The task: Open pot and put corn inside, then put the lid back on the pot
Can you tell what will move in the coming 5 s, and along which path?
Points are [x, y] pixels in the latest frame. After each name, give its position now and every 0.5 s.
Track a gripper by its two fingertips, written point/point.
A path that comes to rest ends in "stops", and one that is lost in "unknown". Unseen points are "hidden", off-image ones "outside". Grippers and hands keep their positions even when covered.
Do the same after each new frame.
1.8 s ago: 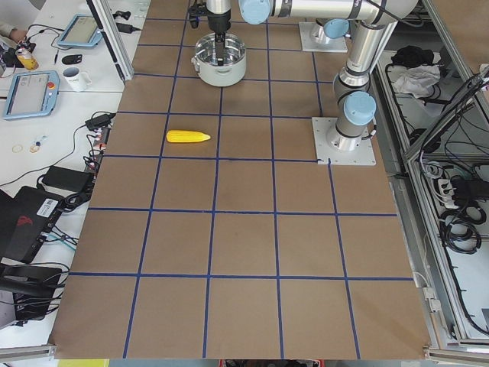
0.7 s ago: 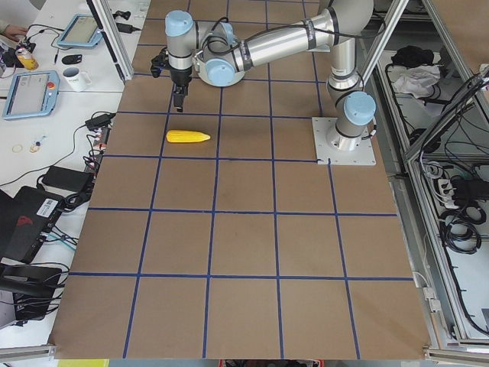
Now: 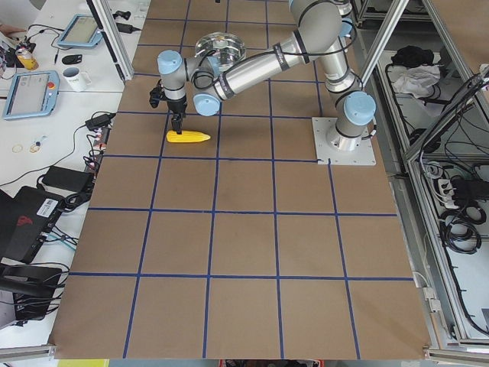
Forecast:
yellow corn cob: [187, 137] [187, 137] [187, 135] [187, 132] [190, 121] [192, 109] [198, 93] [205, 76] [211, 58] [216, 53] [220, 51]
robot's left gripper: [180, 134]/[183, 119] [181, 142]/[184, 127] [184, 145]/[186, 133] [185, 140]/[185, 134] [188, 129]/[188, 123] [190, 117]/[191, 112] [193, 100]/[193, 96] [197, 84]/[197, 79] [210, 61]/[210, 57] [215, 52]/[215, 48] [219, 55]/[220, 51]
robot's right gripper: [216, 4]/outside [215, 32]/[216, 21] [219, 42]/[221, 32] [219, 46]/[220, 35] [219, 48]/[220, 37] [218, 47]/[219, 41] [217, 41]/[218, 35] [216, 5]/outside outside stops

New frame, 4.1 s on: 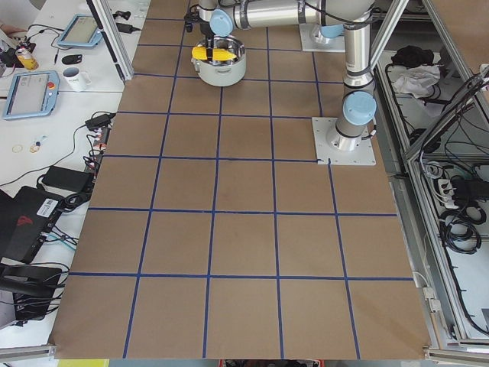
yellow corn cob: [213, 54] [217, 52] [221, 51] [222, 52] [222, 55] [221, 59] stops
robot's left gripper: [212, 57]/[212, 53] [216, 53]/[216, 48] [219, 56]/[219, 52] [218, 58]/[220, 50] [219, 53]/[222, 41] [209, 56]/[210, 42] [204, 65]/[205, 51] [205, 63]/[206, 48] [206, 65]/[207, 50] stops
robot's right gripper: outside outside outside outside outside outside [218, 26]/[218, 20] [219, 38]/[219, 32] [218, 43]/[218, 37] stops

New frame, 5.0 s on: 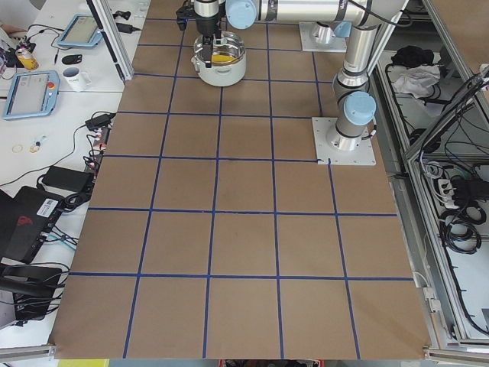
robot's right gripper: [218, 45]/[217, 39] [217, 46]/[217, 40] [217, 46]/[217, 40] [219, 46]/[219, 40] [219, 47]/[219, 41] [219, 47]/[219, 41] [218, 42]/[217, 31] [218, 3]/outside outside stops

